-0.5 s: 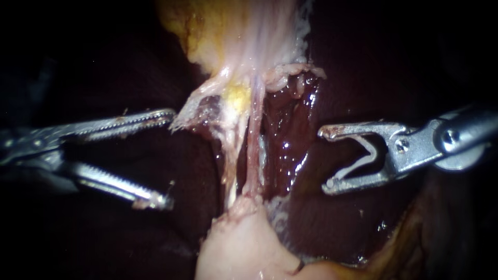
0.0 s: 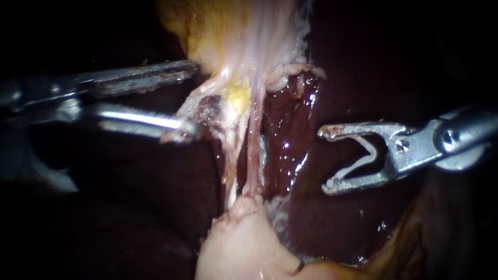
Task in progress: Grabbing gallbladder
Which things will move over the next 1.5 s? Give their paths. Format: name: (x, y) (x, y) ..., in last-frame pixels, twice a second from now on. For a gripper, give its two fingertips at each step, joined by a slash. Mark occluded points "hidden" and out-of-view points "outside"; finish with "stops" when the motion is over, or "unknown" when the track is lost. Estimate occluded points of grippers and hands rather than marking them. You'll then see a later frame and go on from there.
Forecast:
gallbladder: (237, 40) (237, 42) (230, 38) (215, 32)
left gripper: (198, 68)/(196, 130) (208, 78)/(206, 104) (190, 71)/(189, 82) (159, 45)/(157, 58)

